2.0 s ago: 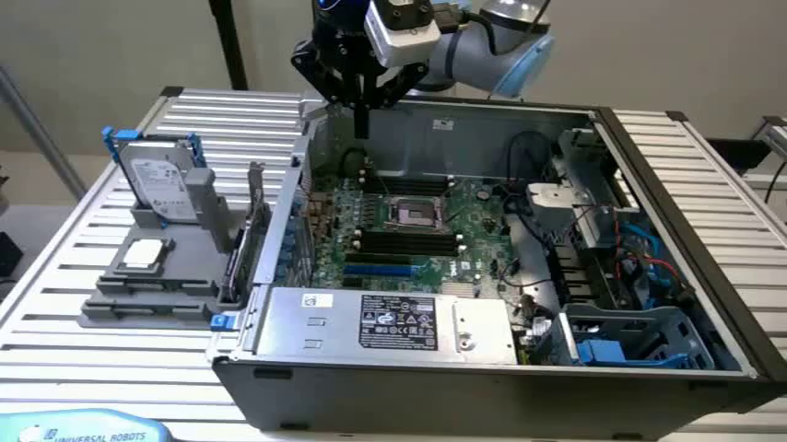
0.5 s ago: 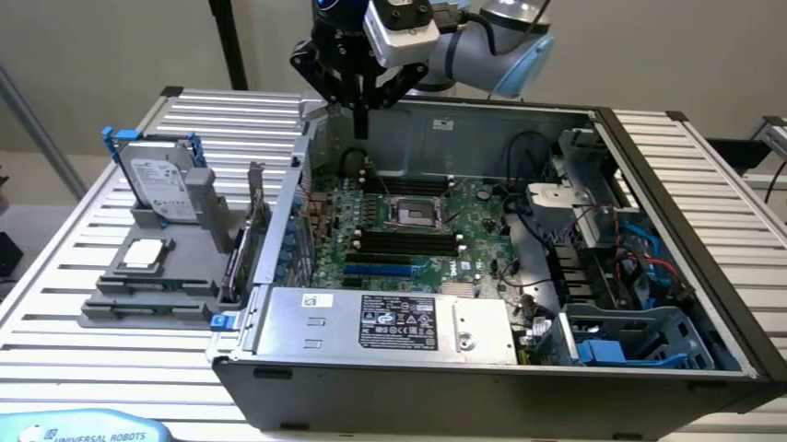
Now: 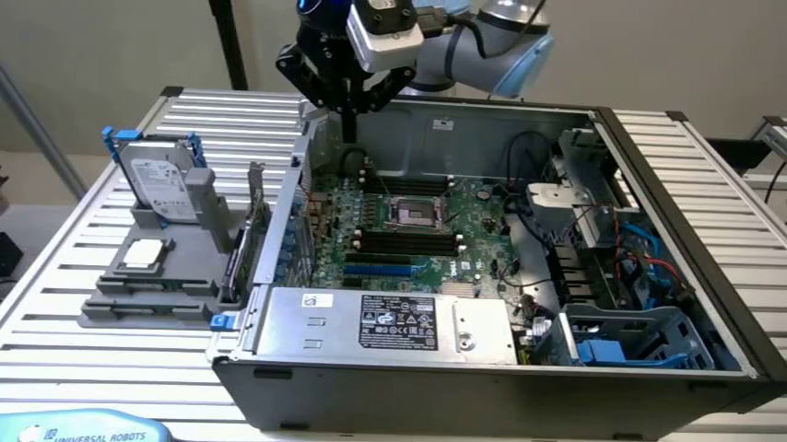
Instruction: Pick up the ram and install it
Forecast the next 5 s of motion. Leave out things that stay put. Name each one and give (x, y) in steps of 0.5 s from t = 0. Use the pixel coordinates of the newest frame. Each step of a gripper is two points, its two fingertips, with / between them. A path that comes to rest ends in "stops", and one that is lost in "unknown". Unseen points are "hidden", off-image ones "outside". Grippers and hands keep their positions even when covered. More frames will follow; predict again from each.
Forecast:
gripper: (352, 138)/(352, 138) (333, 142)/(332, 142) (310, 147)/(310, 147) (287, 152)/(287, 152) (264, 156)/(263, 156) (239, 160)/(239, 160) (215, 164)/(214, 164) (190, 168)/(190, 167) (166, 170)/(165, 170) (141, 173)/(141, 173) (119, 175)/(118, 175)

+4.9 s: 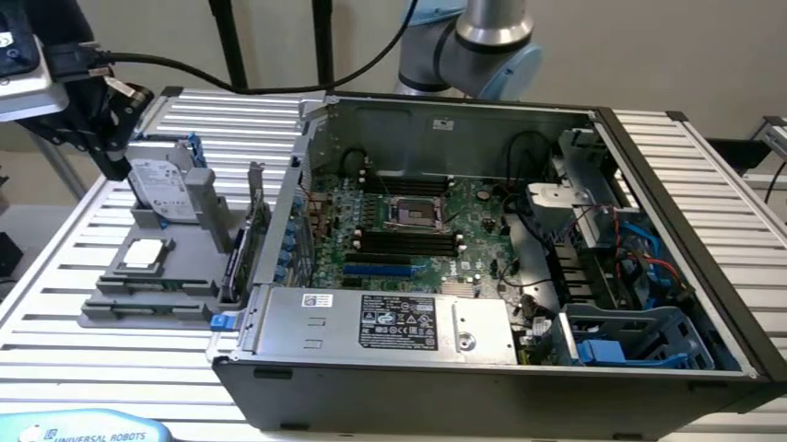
gripper: (123, 175)/(122, 175) (101, 177)/(100, 177) (93, 178)/(92, 178) stops

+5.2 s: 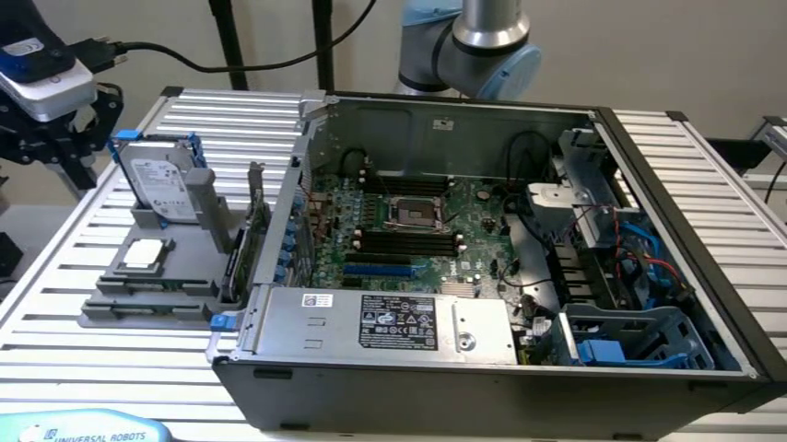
gripper: (89, 183)/(88, 183) (89, 185)/(89, 186) (90, 188)/(89, 188) (91, 191)/(90, 191) (92, 193)/(92, 194) (93, 196)/(93, 196) (95, 199)/(94, 199) (96, 202)/(96, 202) (97, 204)/(97, 205) stops

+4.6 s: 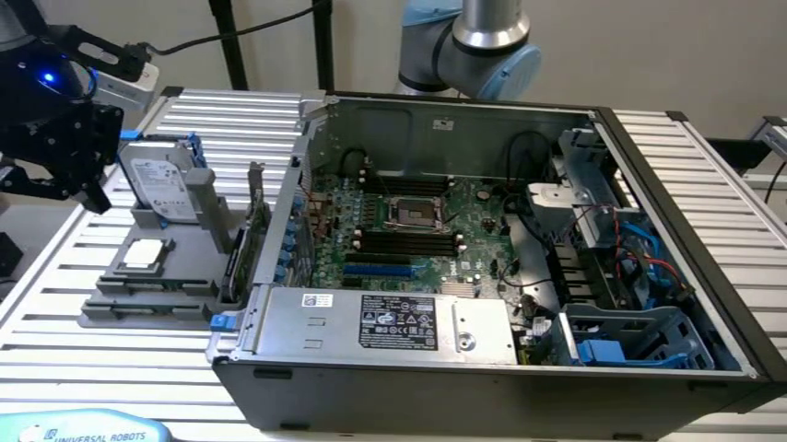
gripper: (99, 208)/(98, 208) (100, 211)/(100, 211) (103, 214)/(102, 214) (108, 217)/(107, 217) (111, 225)/(111, 225) (115, 233)/(114, 233) (115, 243)/(115, 244) (116, 251)/(116, 252) (122, 251)/(115, 263) (127, 252)/(116, 272) (130, 257)/(120, 277)

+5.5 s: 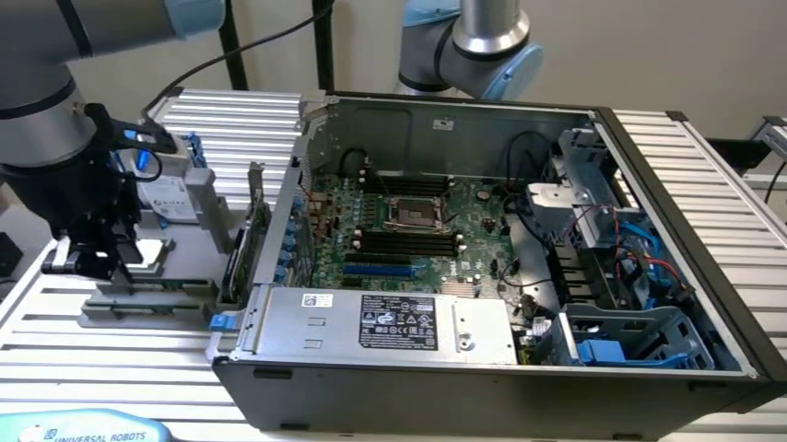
gripper: (132, 263)/(123, 282) (135, 268)/(126, 288) (137, 275)/(129, 295) (139, 281)/(131, 301) (142, 286)/(135, 306) (146, 291)/(138, 310) (149, 294)/(142, 314) (152, 297)/(145, 317) stops

